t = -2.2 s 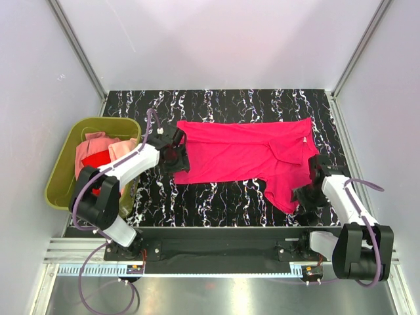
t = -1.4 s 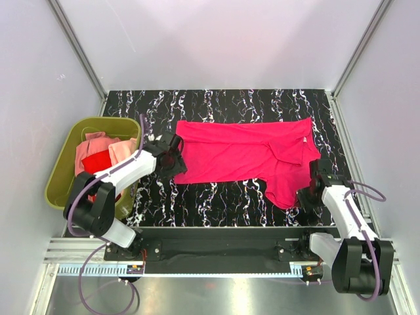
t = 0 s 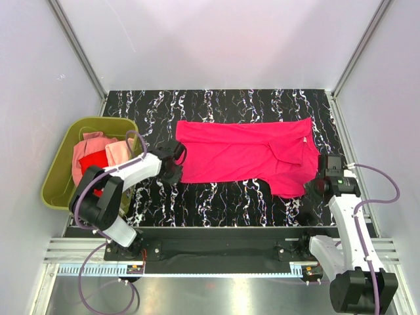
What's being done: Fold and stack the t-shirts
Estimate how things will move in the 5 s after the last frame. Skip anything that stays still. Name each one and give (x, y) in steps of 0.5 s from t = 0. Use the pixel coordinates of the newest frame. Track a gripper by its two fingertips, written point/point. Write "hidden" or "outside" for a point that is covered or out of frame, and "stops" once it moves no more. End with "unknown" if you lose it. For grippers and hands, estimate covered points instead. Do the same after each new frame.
bright pink t-shirt: (252, 154) (252, 149) (251, 146) (250, 145) stops
robot's left gripper: (178, 180)/(178, 180) (177, 166)/(177, 166) (173, 154)/(173, 154) (175, 145)/(175, 145) (175, 142)/(175, 142) (175, 140)/(176, 139) (170, 138)/(177, 133) (174, 145)/(182, 143) (172, 159)/(181, 157) (174, 160)/(179, 159) (174, 160)/(174, 160)
robot's right gripper: (307, 193)/(307, 193) (315, 181)/(315, 181) (315, 164)/(315, 164) (313, 142)/(313, 142) (311, 135)/(311, 135) (307, 136)/(307, 136) (306, 136)/(306, 136) (306, 133)/(306, 133) (305, 130)/(305, 130) (303, 124)/(303, 124) (302, 123)/(302, 123)

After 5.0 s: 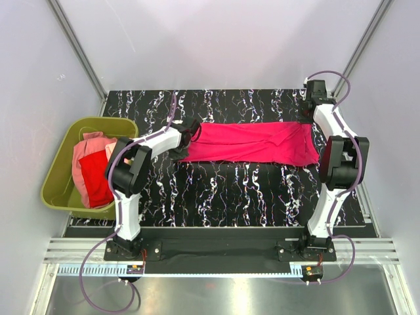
robot's left gripper: (174, 160)/(174, 160) (170, 161)/(176, 161) (182, 145)/(192, 144) (187, 152)/(196, 151) (185, 150)/(194, 150) (184, 150)/(193, 149) (182, 151)/(191, 150) (182, 156)/(192, 154) (183, 144)/(196, 142) (180, 155)/(193, 154) (182, 144)/(196, 142)
robot's right gripper: (302, 123)/(302, 123) (296, 120)/(303, 121) (321, 141)/(327, 146) (321, 156)/(324, 163) (315, 157)/(318, 165) (312, 165)/(312, 165) (316, 173)/(316, 173) (323, 167)/(325, 170) (303, 160)/(303, 160) (307, 168)/(307, 168) (299, 143)/(306, 149)

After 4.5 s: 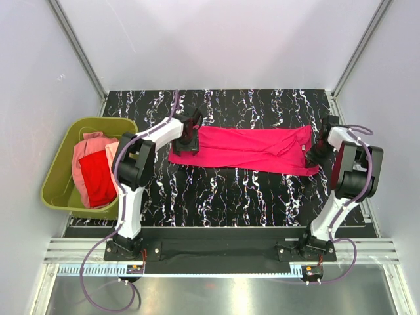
robot's left gripper: (180, 155)/(192, 154) (182, 139)/(196, 137) (181, 146)/(195, 146) (180, 146)/(195, 146) (180, 149)/(194, 149) (180, 148)/(195, 148) (180, 148)/(194, 148) (180, 148)/(194, 148) (180, 149)/(195, 149) (191, 147)/(205, 147) (191, 148)/(205, 148)
robot's right gripper: (308, 168)/(308, 168) (294, 140)/(301, 147) (278, 144)/(286, 154) (274, 143)/(280, 151) (267, 116)/(273, 122) (276, 142)/(280, 147) (276, 146)/(280, 152) (275, 142)/(277, 146) (269, 131)/(273, 134) (282, 136)/(287, 140) (276, 137)/(280, 142)

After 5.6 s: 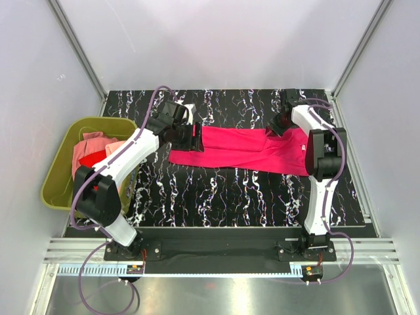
bright pink t-shirt: (246, 149) (246, 149) (246, 149) (246, 149) (246, 149) (246, 149) (246, 148) (249, 140) (253, 134) (249, 137) (247, 141)
robot's left gripper: (189, 150)/(203, 150) (189, 150)/(203, 150) (189, 150)/(203, 150) (189, 150)/(203, 151) (188, 150)/(202, 151) (188, 151)/(202, 151) (190, 158)/(204, 157) (181, 157)/(196, 153) (192, 158)/(204, 156) (195, 167)/(200, 166) (191, 178)/(197, 177)
robot's right gripper: (267, 134)/(268, 135) (273, 133)/(278, 137) (269, 137)/(273, 140) (268, 138)/(273, 142) (264, 136)/(264, 136) (262, 130)/(267, 132) (290, 152)/(293, 154) (293, 133)/(297, 136) (295, 114)/(302, 117) (312, 128)/(315, 130) (310, 131)/(316, 136)

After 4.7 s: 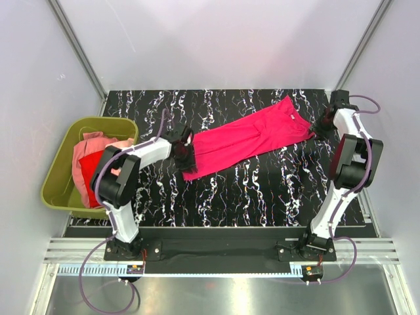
bright pink t-shirt: (247, 138) (247, 141) (247, 141) (251, 141) (249, 143) (241, 148) (236, 153) (237, 151) (244, 147) stops
robot's left gripper: (191, 173)/(196, 171) (192, 178)/(198, 177) (192, 180)/(197, 178) (201, 181)/(213, 179) (188, 167)/(196, 167) (178, 179)/(183, 178) (182, 180)/(193, 180) (201, 199)/(211, 200) (216, 169)/(229, 169) (189, 172)/(202, 174) (190, 178)/(196, 179)
robot's right gripper: (310, 135)/(315, 139) (309, 131)/(314, 135) (311, 132)/(311, 132) (312, 117)/(315, 118) (313, 118)/(319, 123) (304, 132)/(309, 137) (295, 129)/(297, 132) (289, 127)/(289, 128) (295, 111)/(296, 112) (294, 116)/(299, 121) (278, 133)/(283, 138)

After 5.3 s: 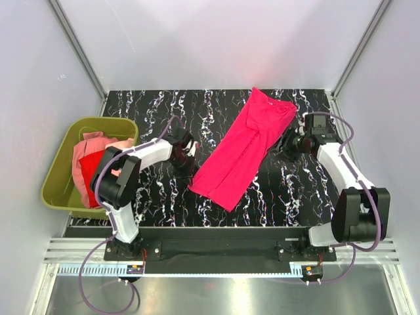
bright pink t-shirt: (243, 148) (240, 158) (241, 155) (243, 152) (244, 151) (241, 160) (239, 167) (238, 166) (236, 159) stops
robot's left gripper: (191, 185)/(191, 185) (181, 201)/(192, 201) (208, 195)/(218, 199) (227, 195)/(237, 199) (198, 180)/(210, 181) (200, 199)/(200, 199) (207, 224)/(207, 224) (197, 217)/(207, 216) (207, 187)/(218, 188) (229, 195)/(236, 196) (232, 210)/(240, 212)
robot's right gripper: (268, 151)/(275, 157) (266, 150)/(275, 157) (280, 128)/(283, 131) (281, 109)/(281, 109) (286, 114)/(292, 121) (264, 140)/(272, 145) (253, 140)/(258, 143) (241, 129)/(244, 131) (230, 117)/(234, 118) (237, 97)/(245, 100) (257, 149)/(267, 153)

